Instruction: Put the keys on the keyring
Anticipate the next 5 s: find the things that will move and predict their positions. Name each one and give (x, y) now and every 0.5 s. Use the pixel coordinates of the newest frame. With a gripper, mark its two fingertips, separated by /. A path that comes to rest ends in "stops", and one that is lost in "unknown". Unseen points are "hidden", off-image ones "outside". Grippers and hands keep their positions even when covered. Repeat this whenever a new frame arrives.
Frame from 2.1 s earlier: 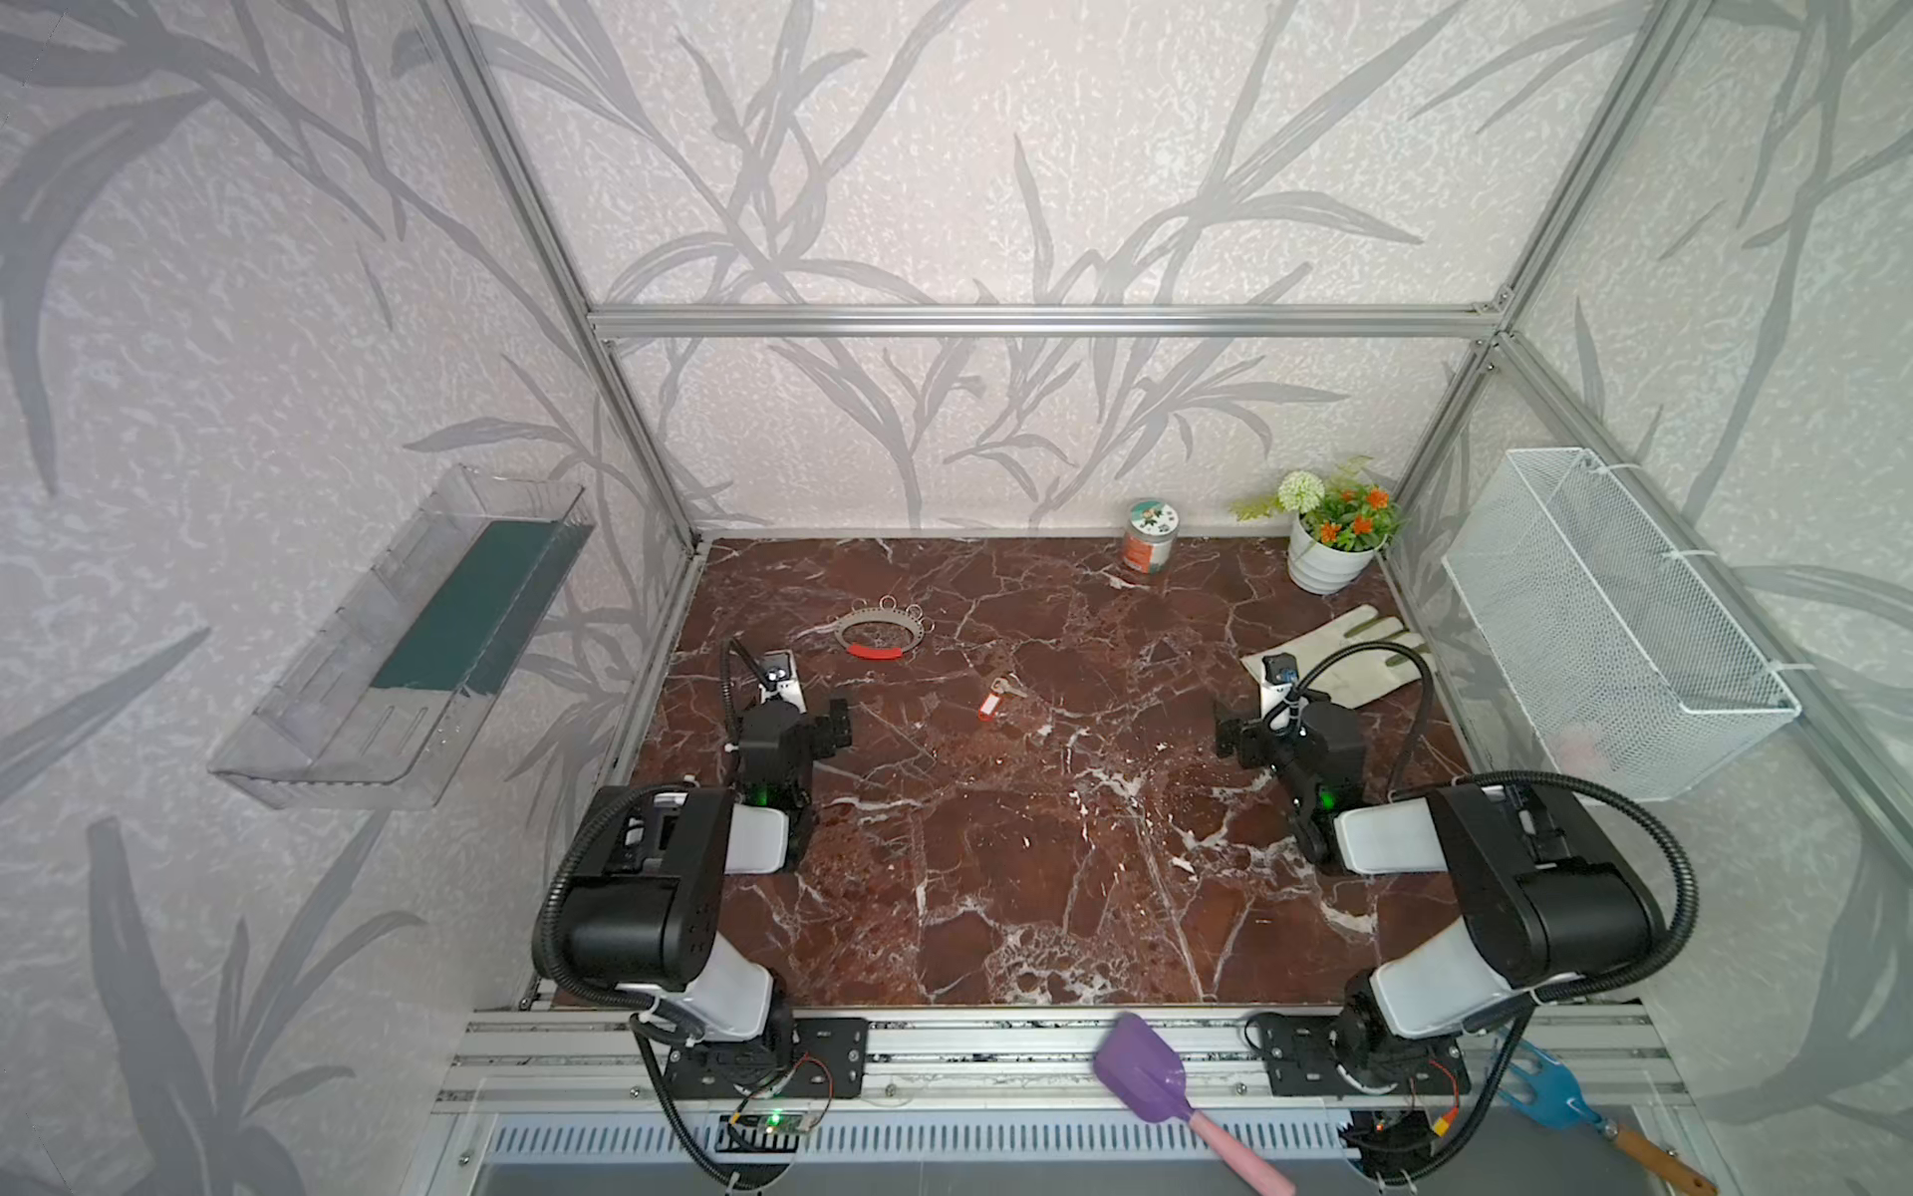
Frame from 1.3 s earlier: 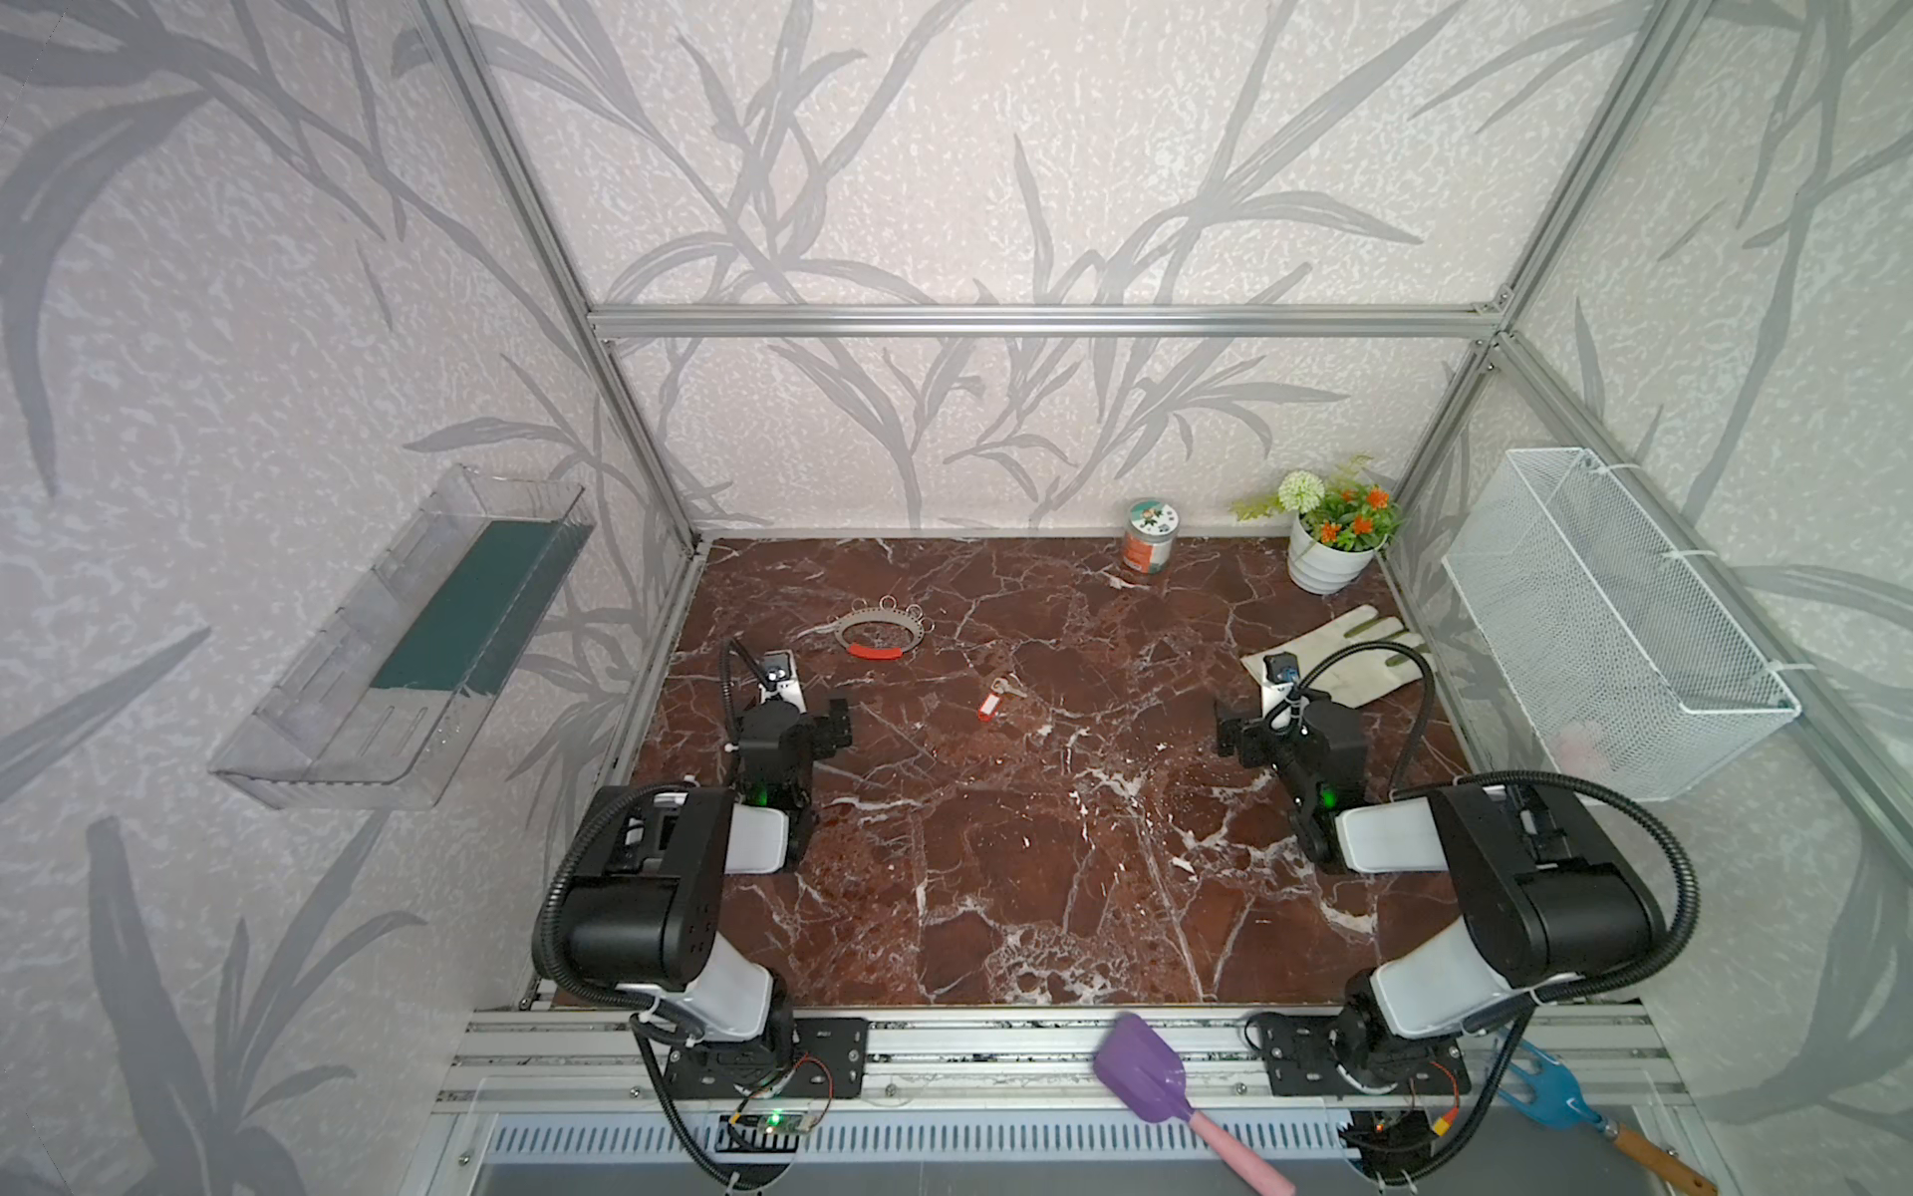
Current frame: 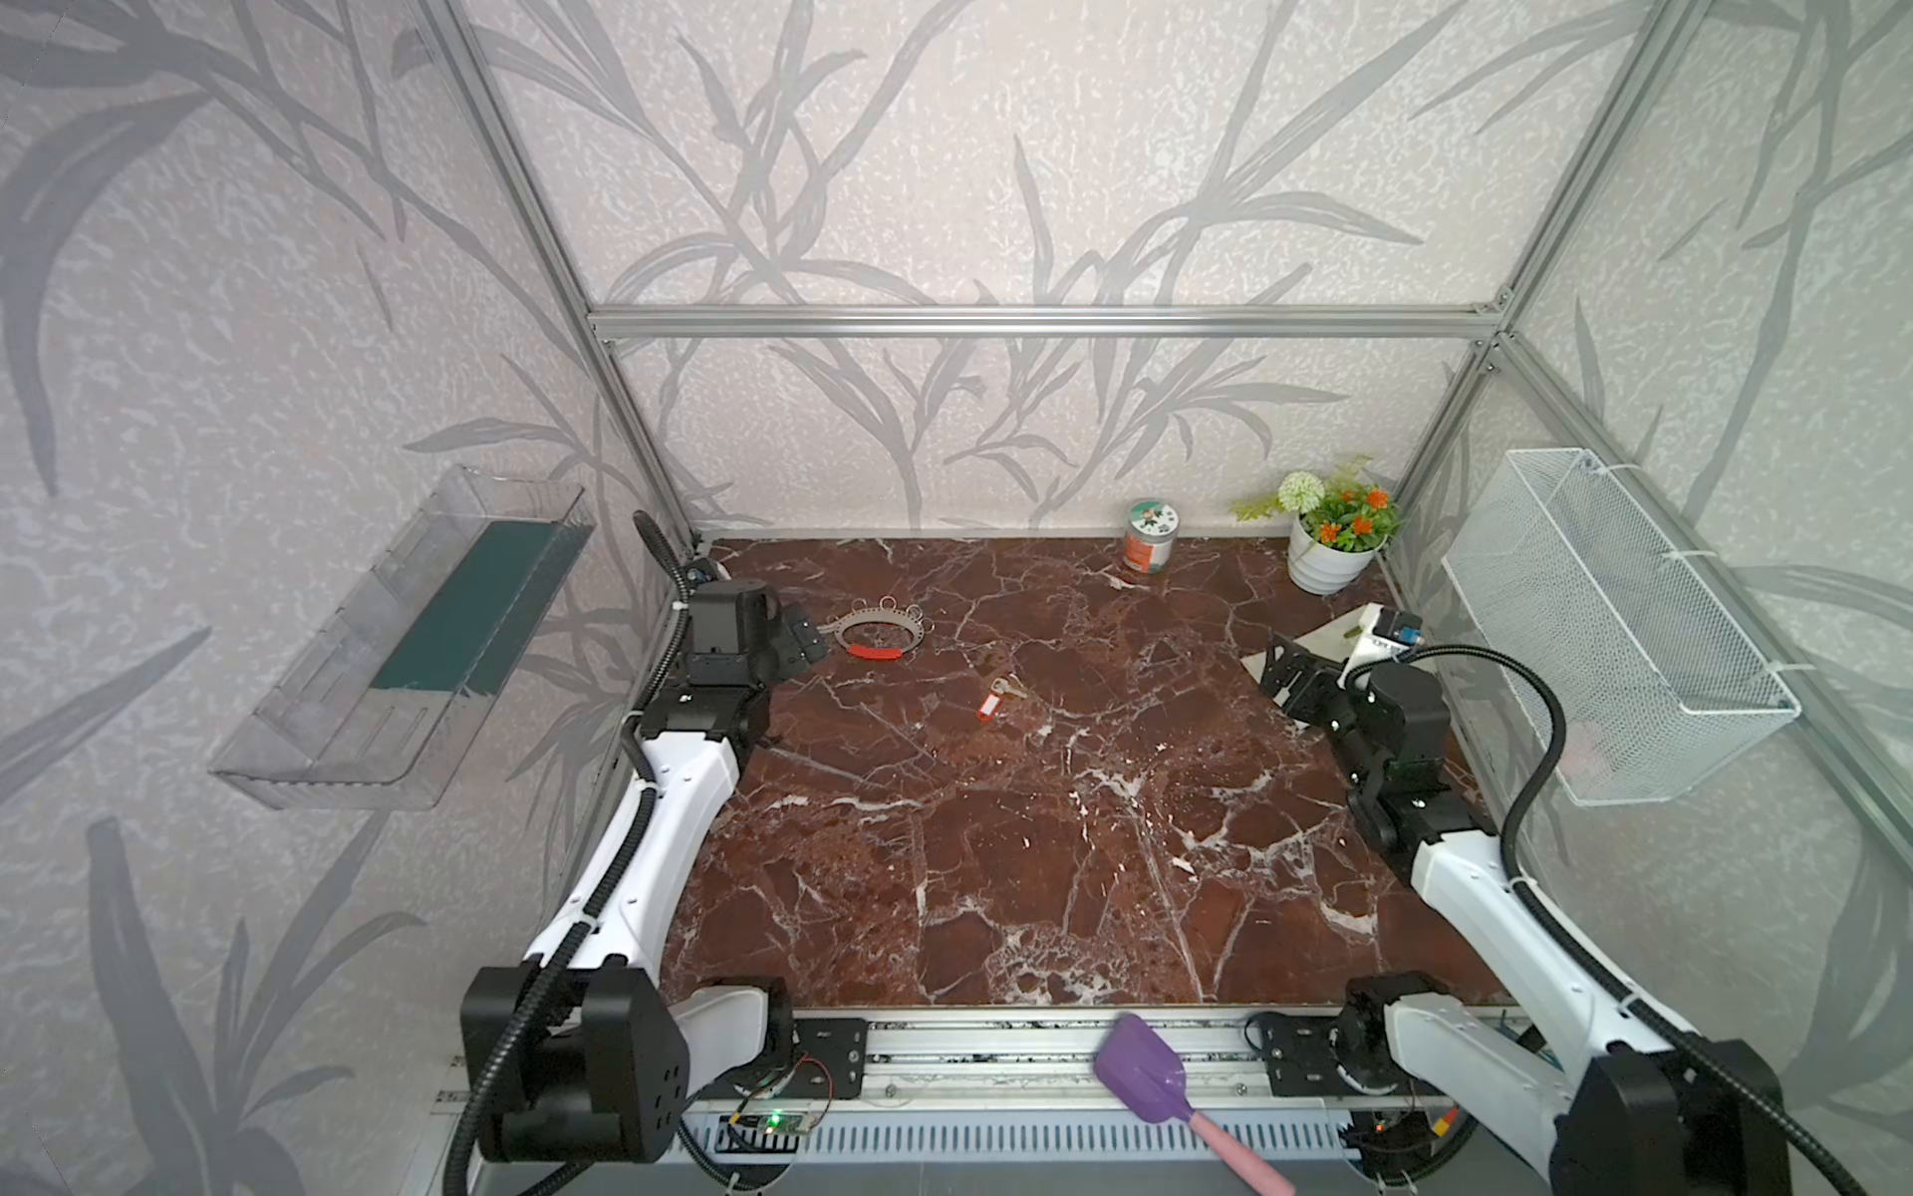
metal keyring with red handle: (876, 631) (876, 631) (883, 640) (889, 650) (912, 727) (927, 779) (930, 794) (930, 798) stops
robot's left gripper: (720, 655)/(795, 619) (825, 662)/(874, 649) (900, 624)/(938, 620) (915, 645)/(950, 640) (927, 746)/(964, 738) (933, 816)/(969, 811) (939, 820)/(964, 821) (947, 833)/(959, 835) (953, 829)/(955, 829) (948, 814)/(975, 822) (964, 832)/(982, 837)
robot's right gripper: (1275, 637)/(1342, 660) (1233, 646)/(1297, 657) (1205, 662)/(1268, 666) (1202, 667)/(1265, 670) (1195, 672)/(1257, 673) (1182, 676)/(1244, 675) stops

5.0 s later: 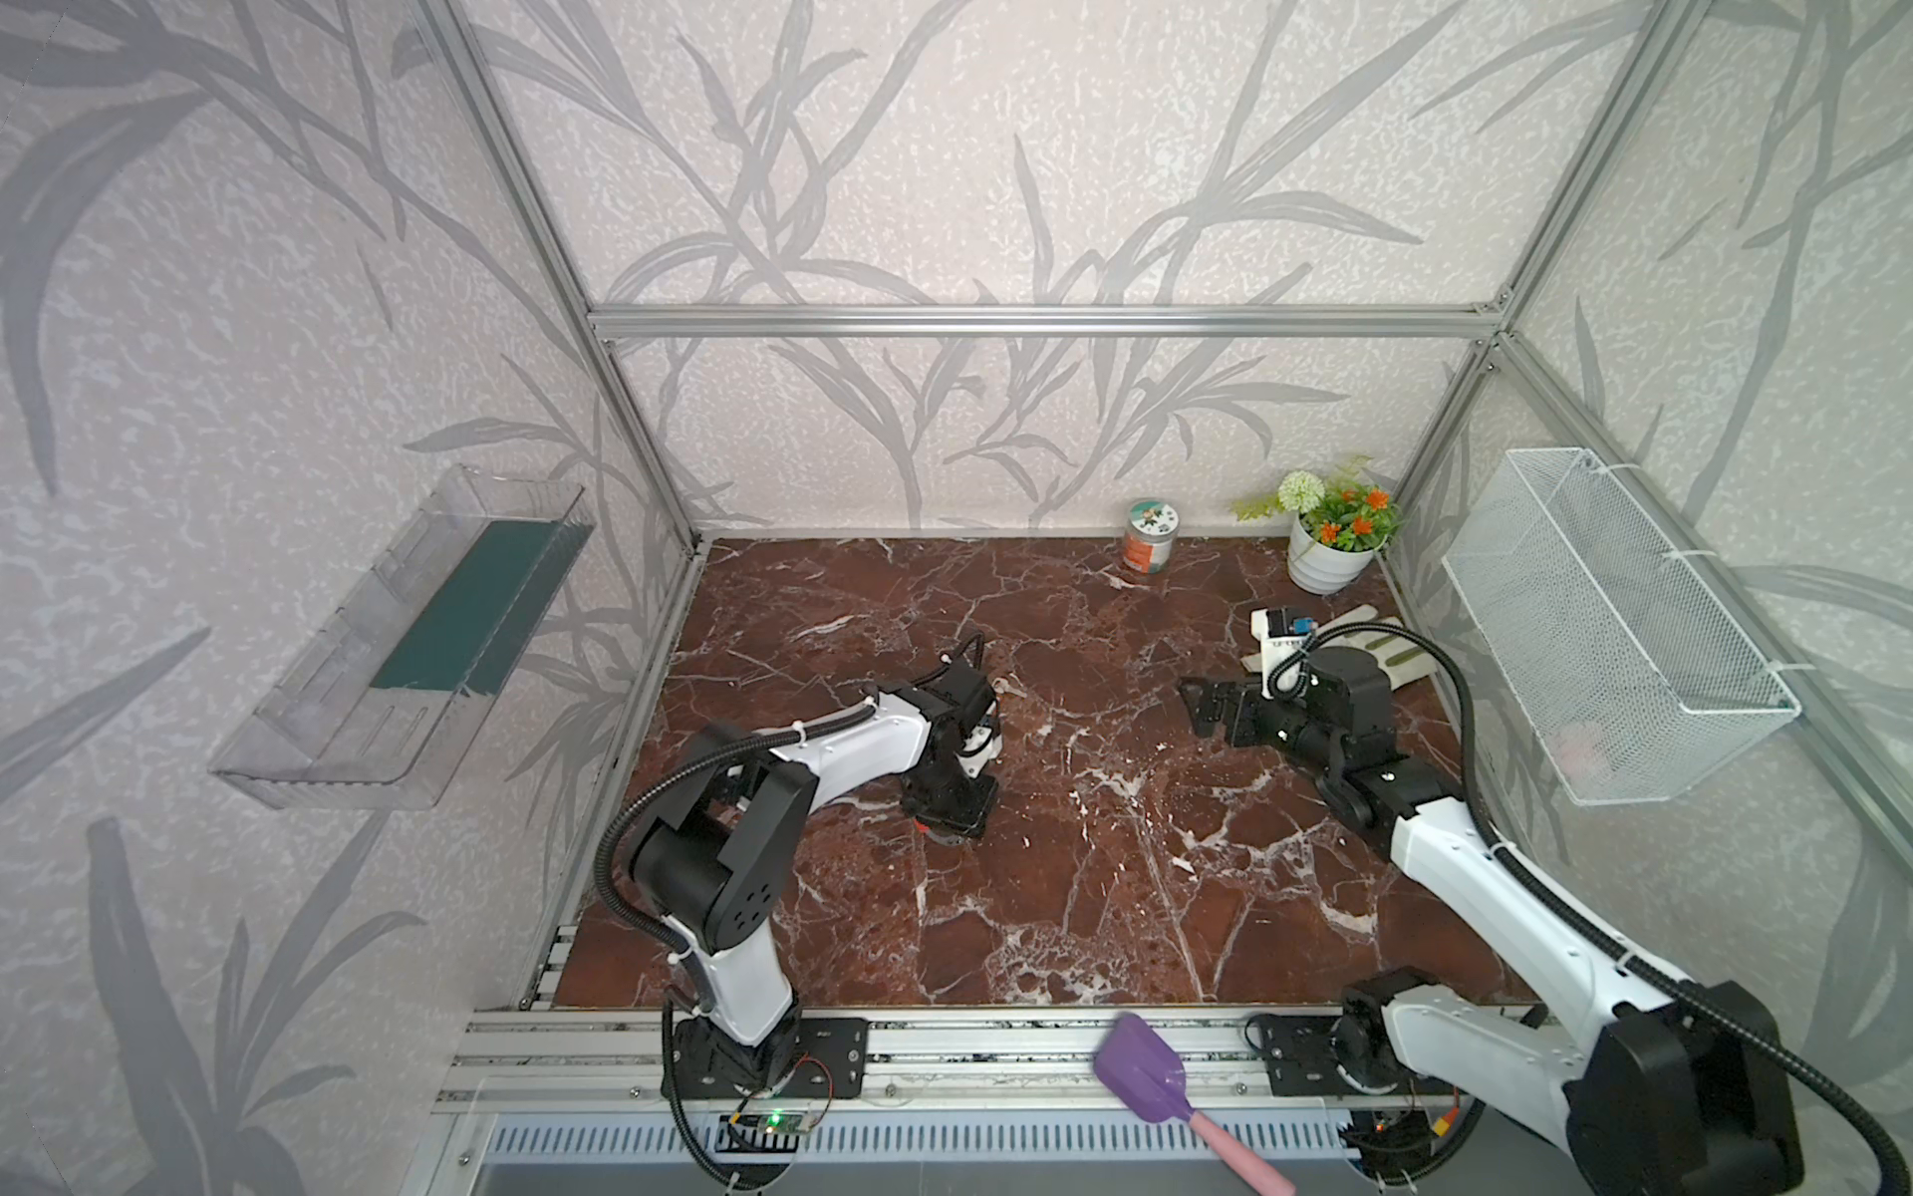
metal keyring with red handle: (942, 807) (945, 812) (948, 816) (948, 817) (948, 819) (943, 806) (936, 781) hidden (1013, 673) (1052, 673) (1008, 583)
robot's left gripper: (964, 832)/(982, 837) (953, 821)/(974, 827) (944, 808)/(971, 799) (957, 831)/(978, 819) (962, 847)/(978, 837) (967, 846)/(968, 845) (941, 783)/(943, 782) (927, 679)/(930, 679) (987, 606)/(989, 607) (1027, 608)/(1029, 609) (1019, 555)/(1021, 555)
robot's right gripper: (1179, 681)/(1242, 678) (1180, 681)/(1243, 677) (1180, 681)/(1242, 677) (1179, 682)/(1242, 679) (1177, 684)/(1239, 681) (1176, 683)/(1239, 679) (1173, 684)/(1234, 680) (1139, 636)/(1206, 620) (1098, 599)/(1140, 579) (1055, 561)/(1080, 551) (1091, 531)/(1103, 526)

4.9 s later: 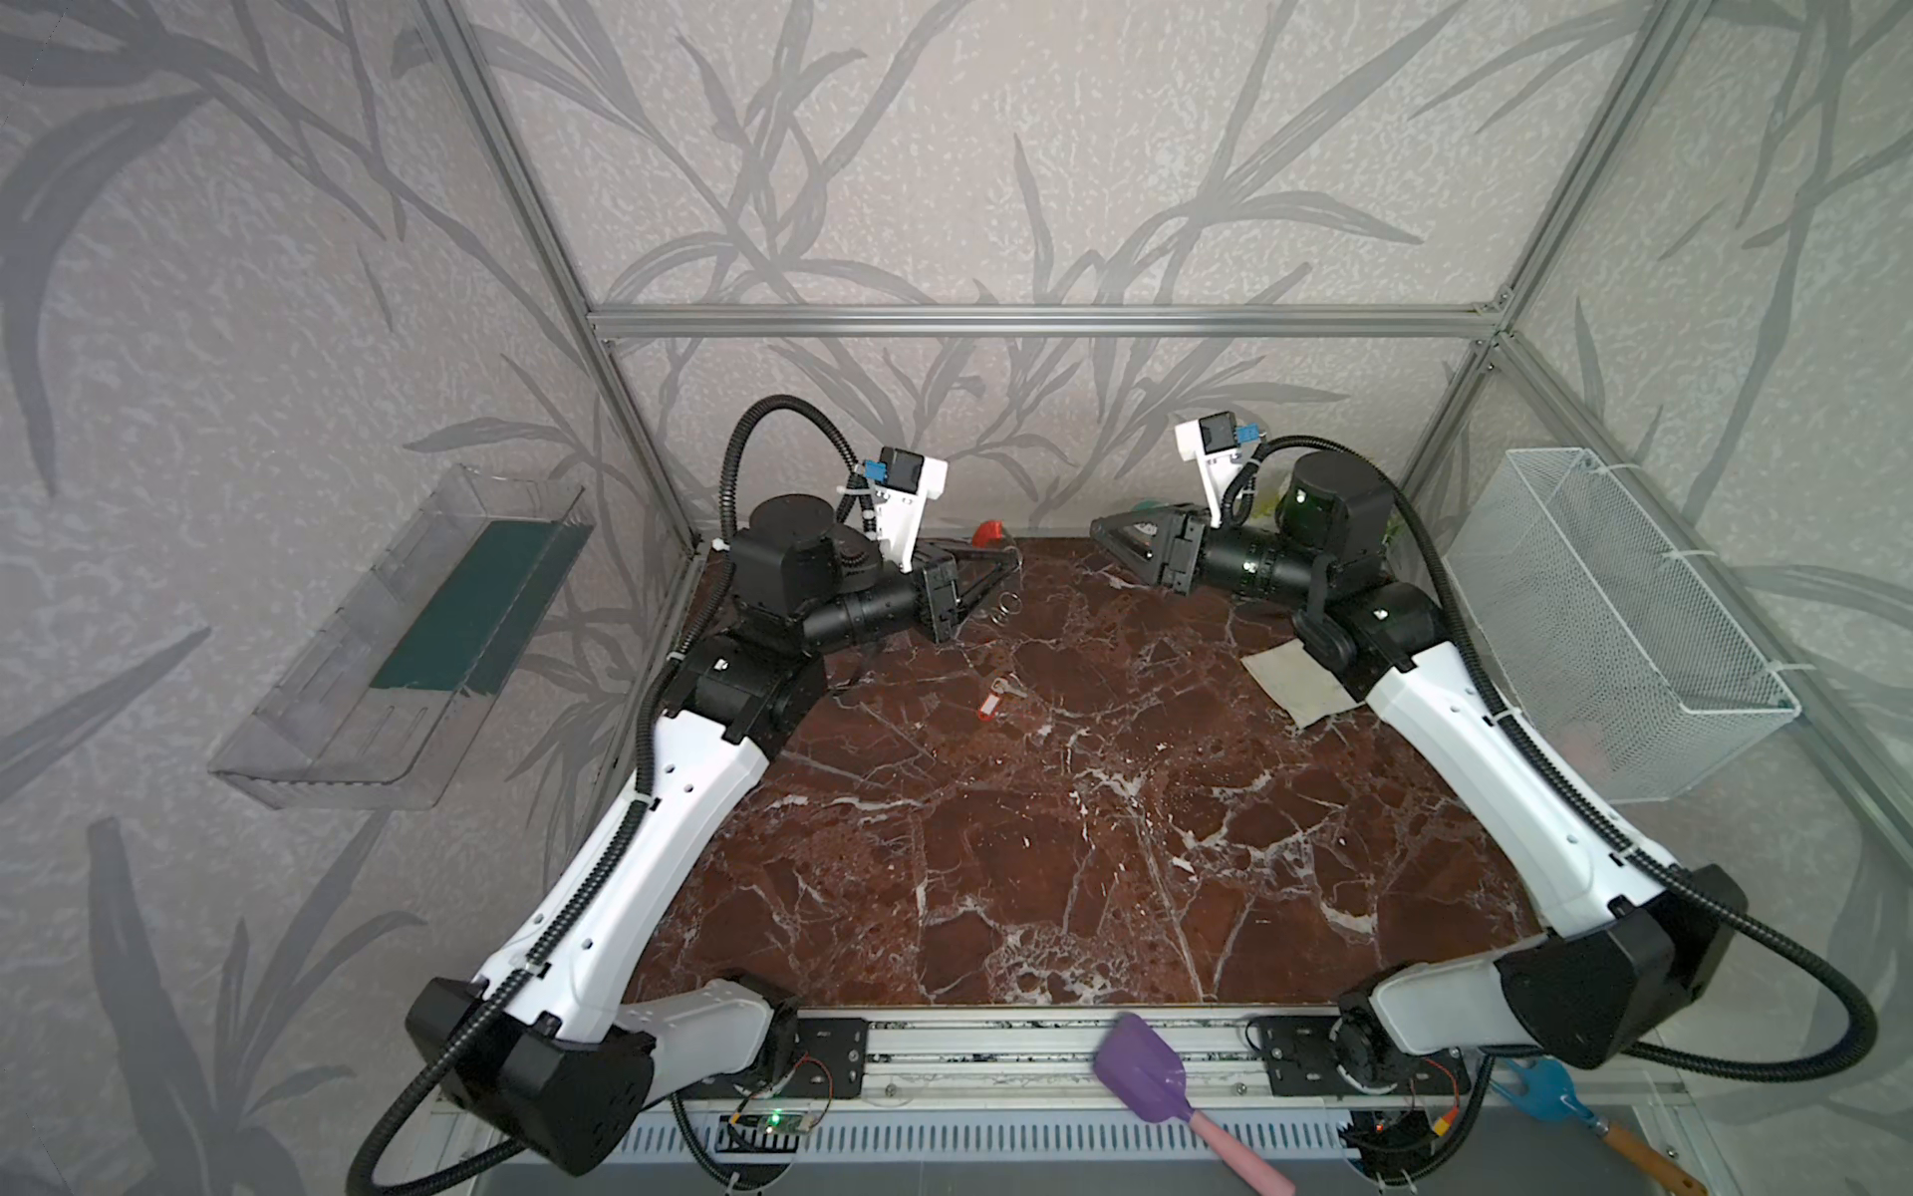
metal keyring with red handle: (995, 577) (1058, 607) (1082, 613) (1054, 598) (1025, 583) (1028, 583) (1028, 598) (1030, 591) (1032, 583) (1037, 573) (1046, 559)
robot's left gripper: (1013, 561)/(1014, 561) (1041, 548)/(1042, 549) (1044, 545)/(1045, 546) (1042, 541)/(1043, 541) (1037, 535)/(1038, 536) (1035, 535)/(1036, 536) (1033, 535)/(1034, 535) (1030, 529)/(1031, 529) (1028, 523)/(1029, 524) (1035, 502)/(1036, 503) (1045, 499)/(1046, 500)
robot's right gripper: (1091, 527)/(1103, 524) (1091, 529)/(1096, 523) (1071, 535)/(1072, 531) (1061, 544)/(1064, 538) (1051, 574)/(1064, 558) (1048, 575)/(1060, 562) (1054, 566)/(1055, 565) (1049, 564)/(1050, 563) (1027, 581)/(1041, 565) (1091, 493)/(1100, 486) (1061, 490)/(1065, 486)

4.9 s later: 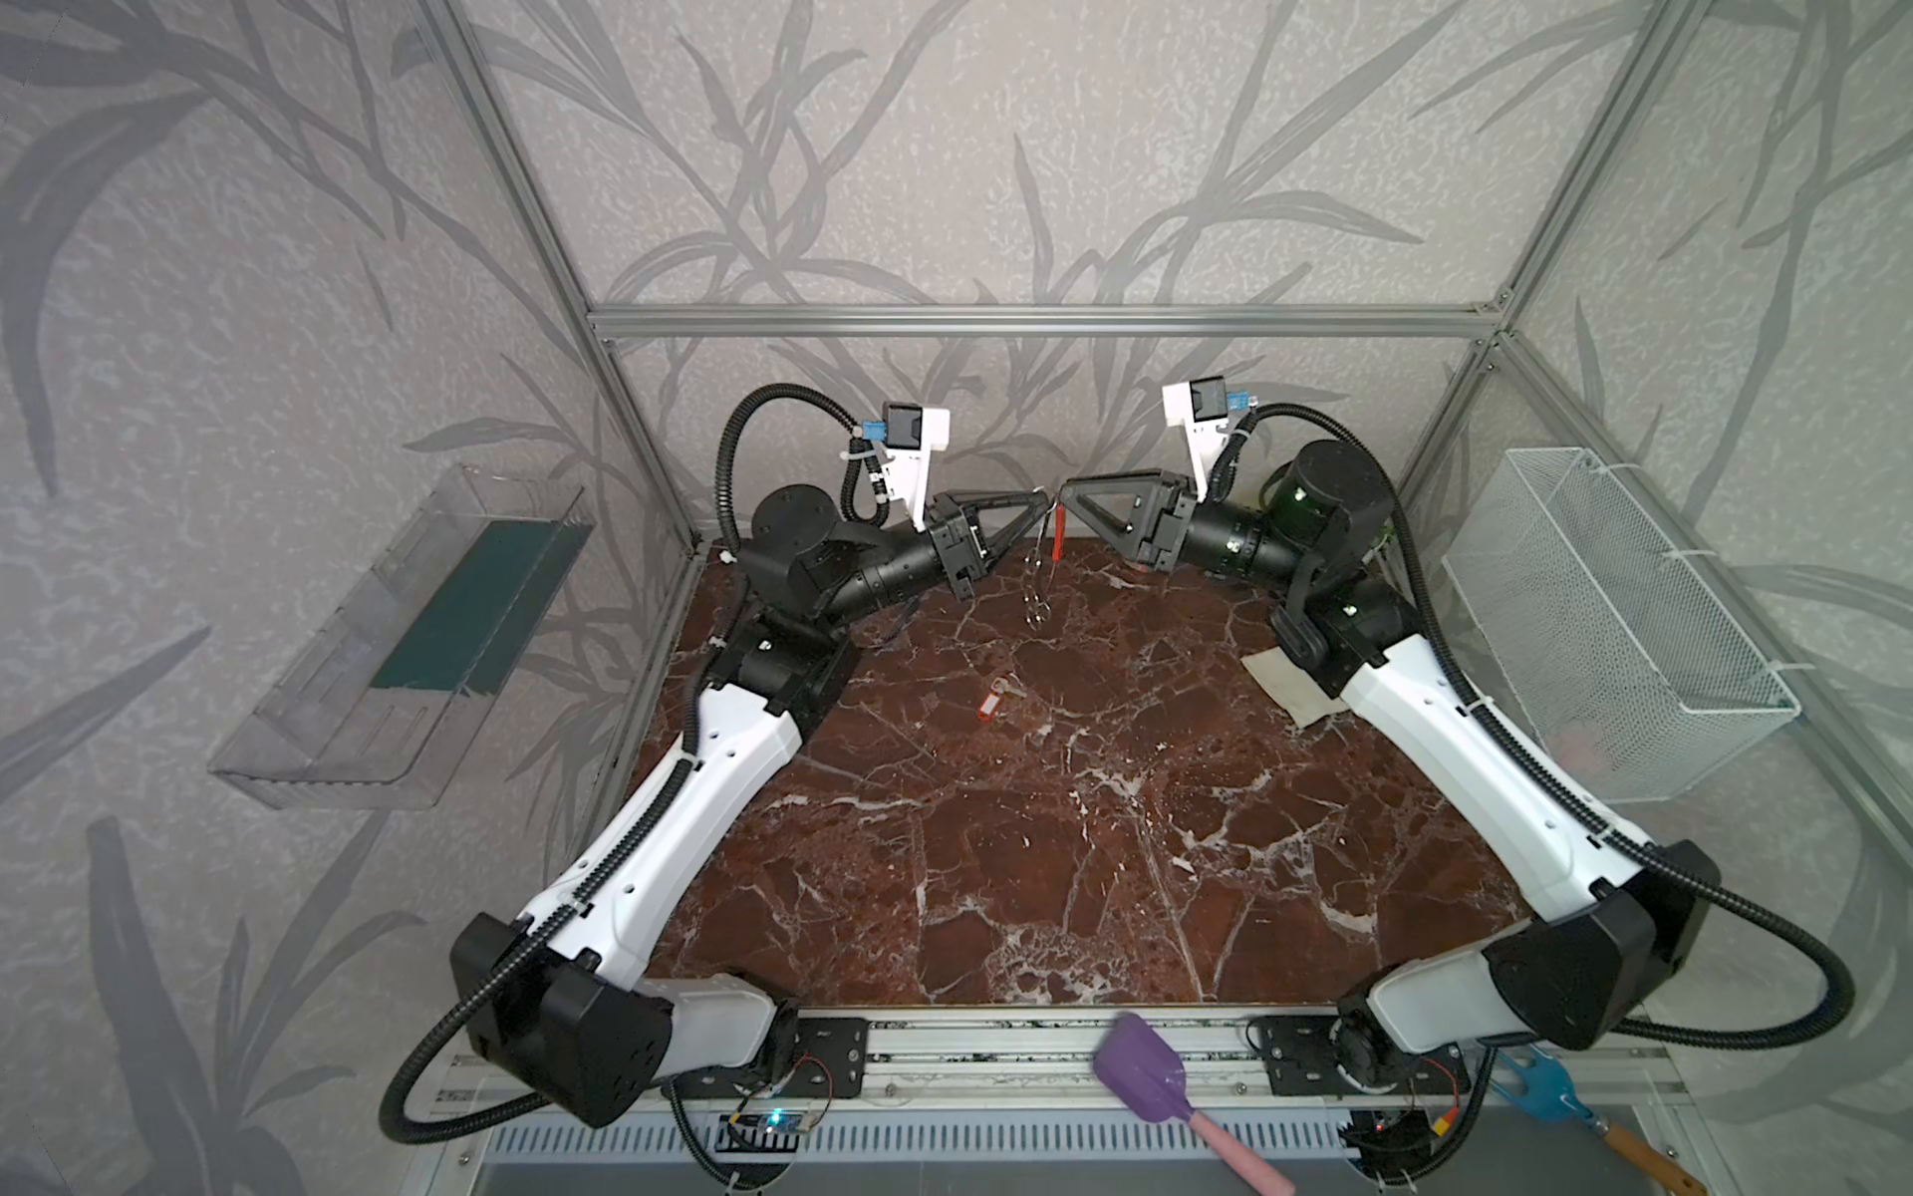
metal keyring with red handle: (1046, 559) (1046, 560) (1042, 566) (1041, 571) (1057, 570) (1061, 570) (1051, 583) (1060, 615) (1052, 637) stops
robot's left gripper: (1044, 499)/(1045, 500) (1046, 501)/(1047, 501) (1046, 500)/(1047, 501) (1046, 513)/(1052, 516) (1045, 514)/(1046, 514) (1046, 510)/(1047, 511) (1044, 513)/(1049, 517) (1031, 540)/(1039, 547) (1031, 574)/(1038, 582) stops
robot's right gripper: (1064, 490)/(1068, 485) (1054, 496)/(1056, 493) (1051, 497)/(1051, 496) (1060, 506)/(1060, 505) (1065, 507)/(1065, 507) (1059, 507)/(1060, 503) (1058, 511)/(1058, 510) (1071, 554)/(1071, 554) (1058, 597)/(1058, 596) stops

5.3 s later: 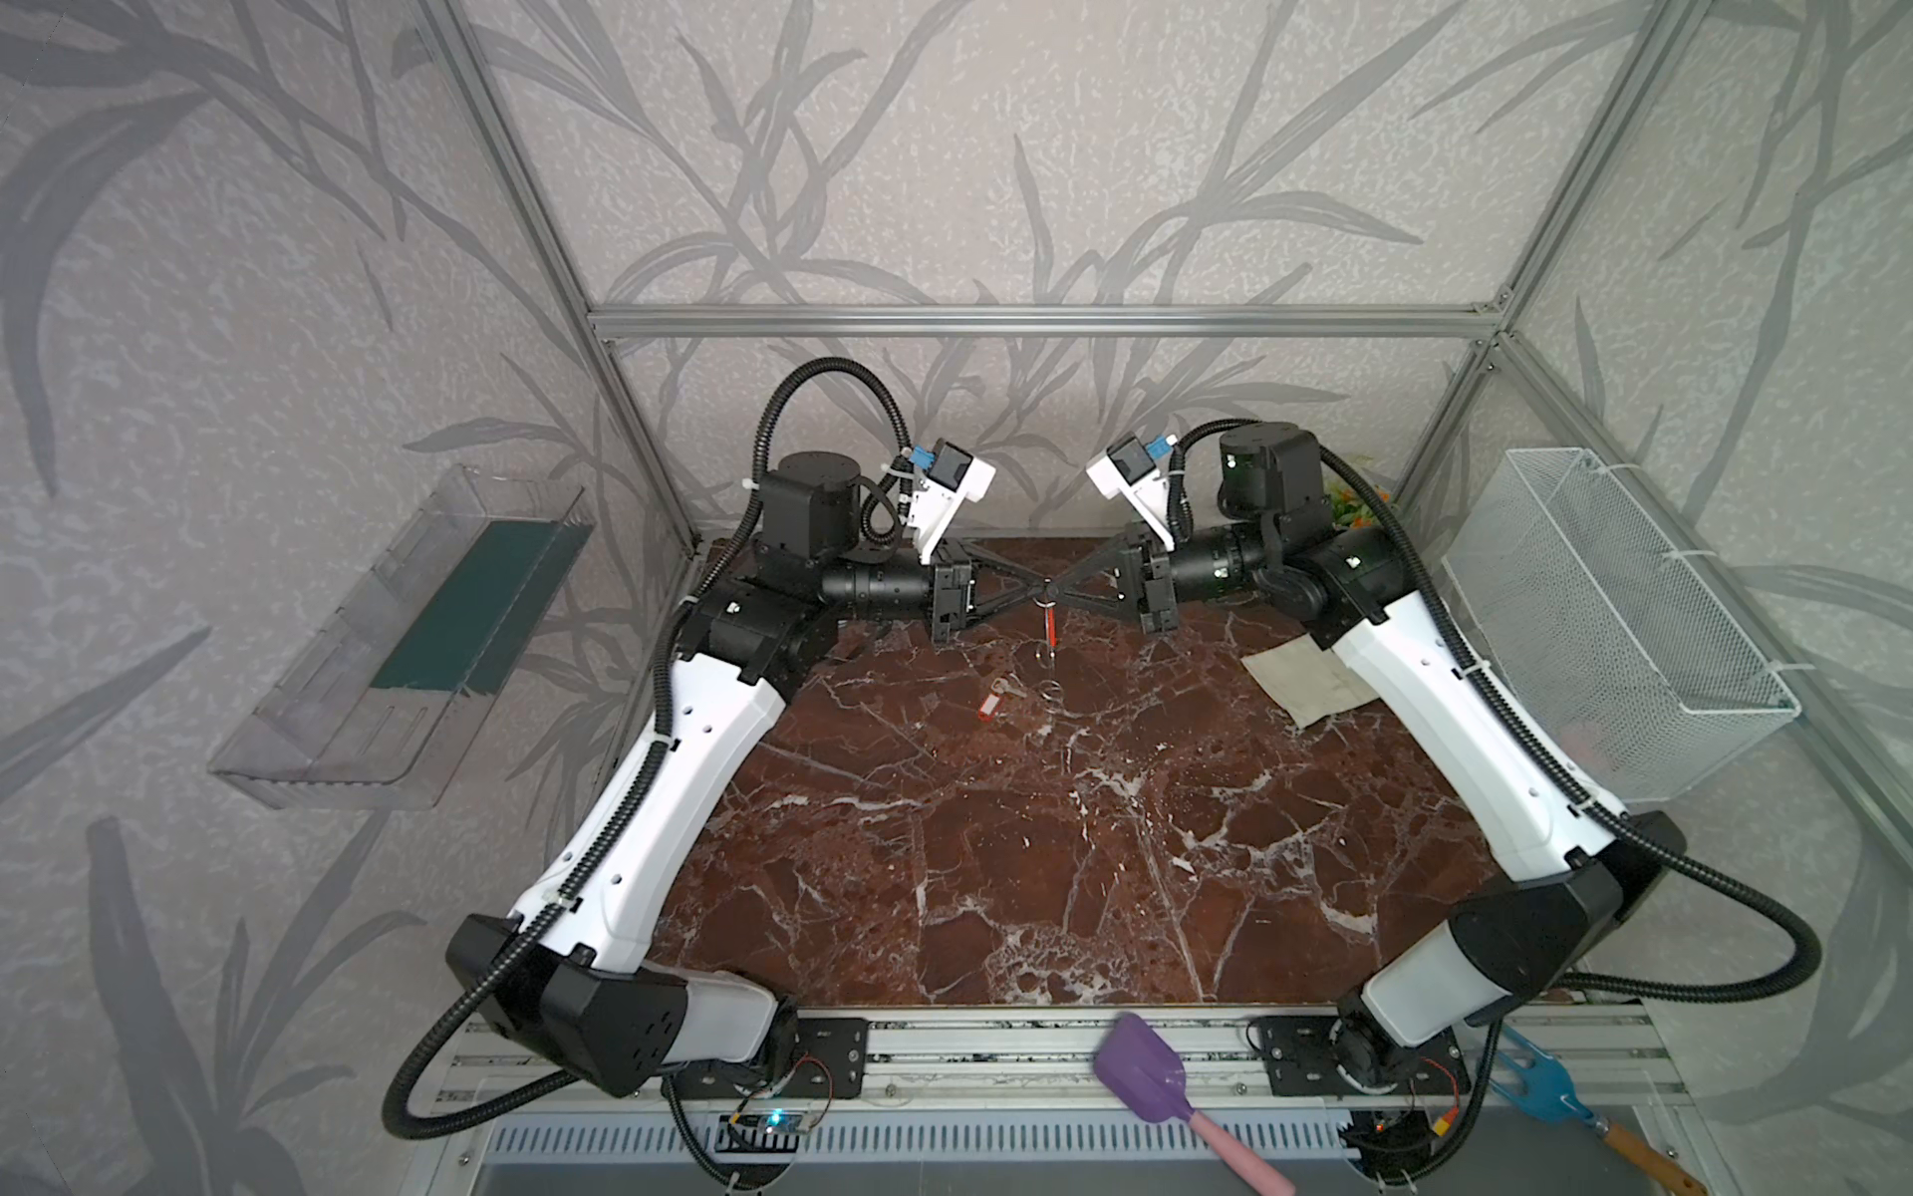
metal keyring with red handle: (1049, 643) (1038, 611) (1034, 568) (1046, 571) (1051, 580) stops
robot's left gripper: (1044, 584)/(1044, 585) (1040, 557)/(1041, 558) (1031, 497)/(1033, 498) (1037, 500)/(1040, 501) (1042, 507)/(1045, 509) (1055, 519)/(1058, 520) stops
robot's right gripper: (1046, 593)/(1046, 592) (1101, 545)/(1104, 541) (1114, 507)/(1119, 502) (1095, 513)/(1104, 506) (1076, 509)/(1084, 501) (1077, 504)/(1086, 497) (1076, 507)/(1088, 499) (1075, 511)/(1083, 503) (1064, 521)/(1070, 514) (1061, 524)/(1066, 518) (1060, 527)/(1060, 526)

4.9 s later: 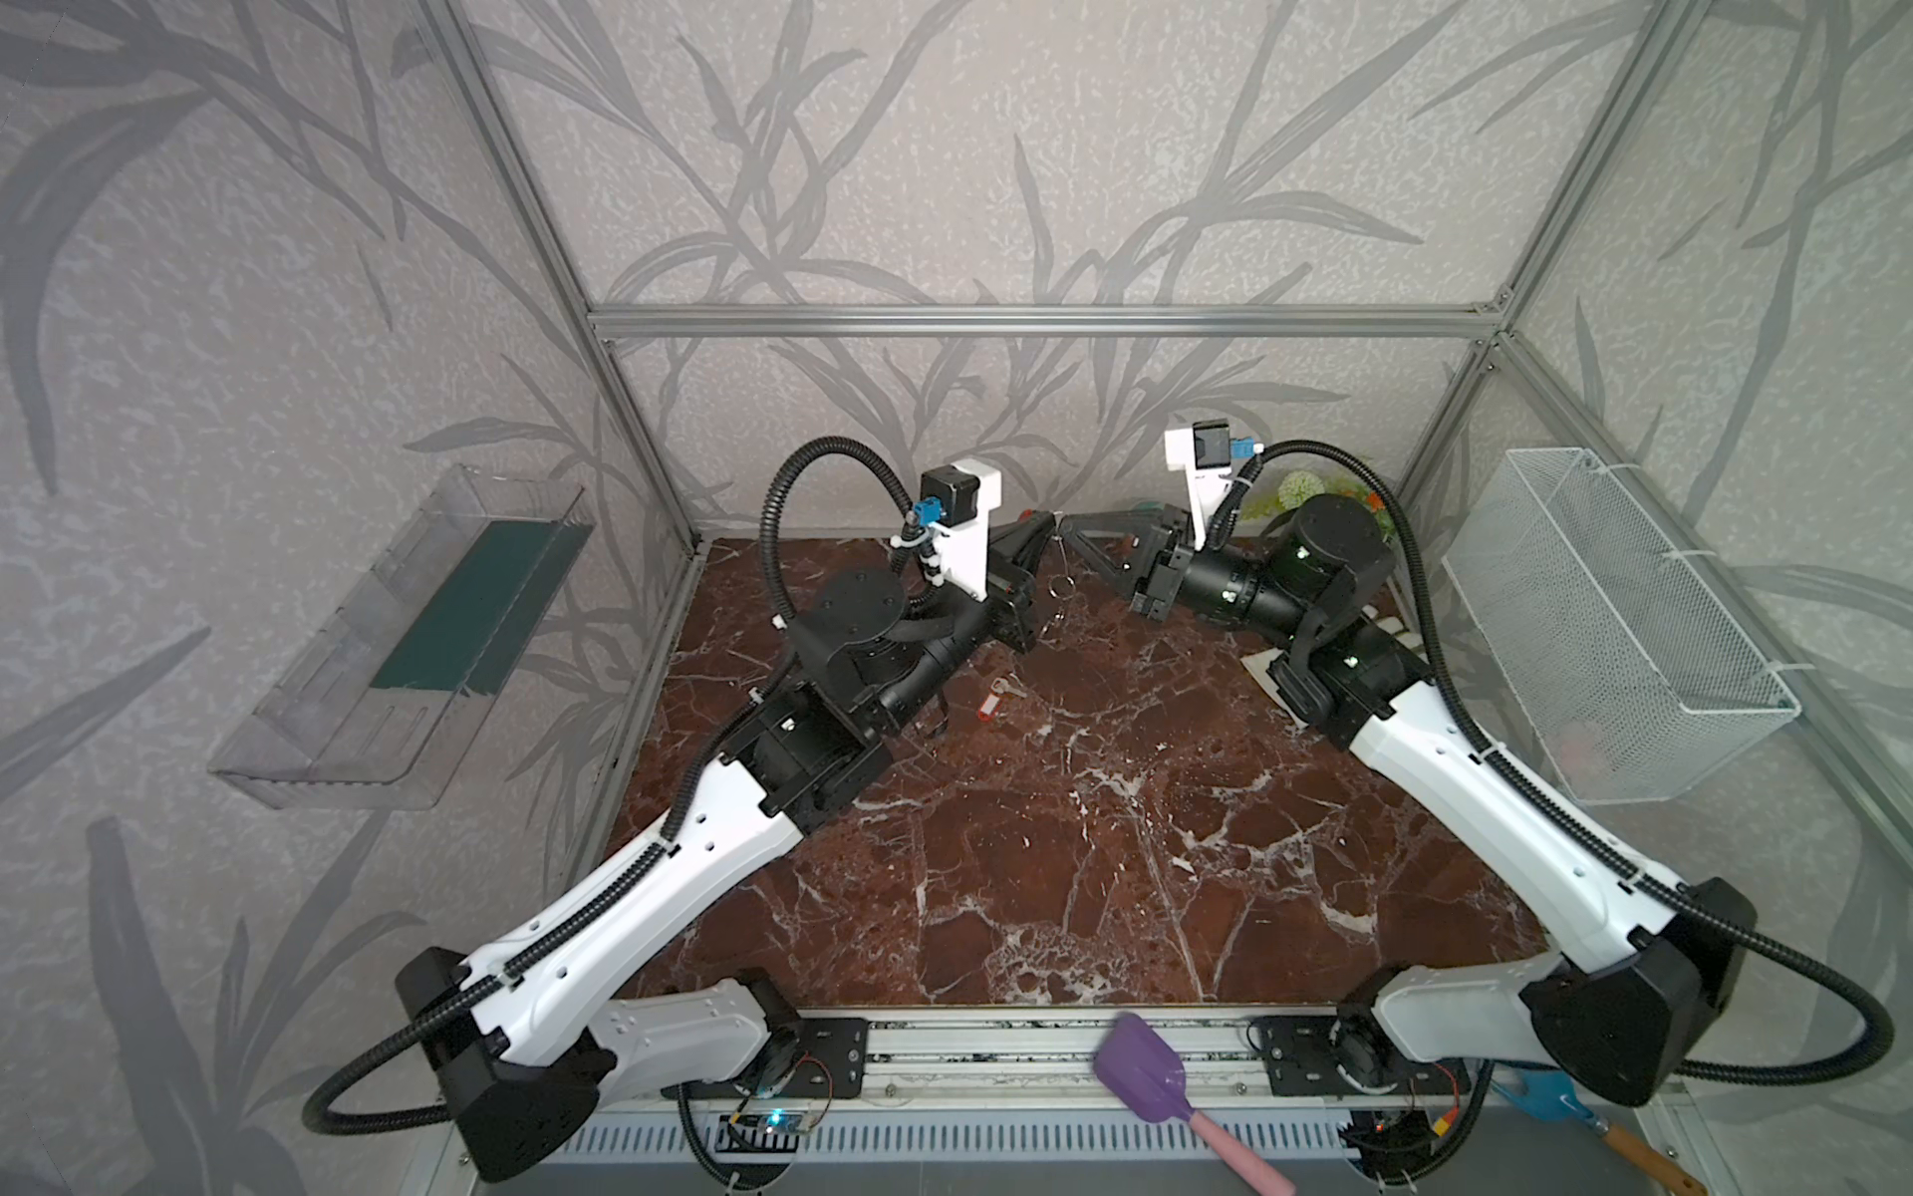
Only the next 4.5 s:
metal keyring with red handle: (1055, 589) (1067, 603) (1079, 617) (1091, 631) (1077, 642) stops
robot's left gripper: (1052, 520)/(1055, 521) (1015, 514)/(1044, 526) (1011, 536)/(1030, 548) (1049, 581)/(1060, 590) stops
robot's right gripper: (1060, 526)/(1060, 525) (1071, 531)/(1071, 530) (1089, 559)/(1089, 558) (1079, 591)/(1079, 591) (1078, 591)/(1078, 590) (1078, 590)/(1078, 589) (1094, 584)/(1095, 576) (1117, 572)/(1123, 563) (1111, 568)/(1118, 558) (1086, 576)/(1095, 565)

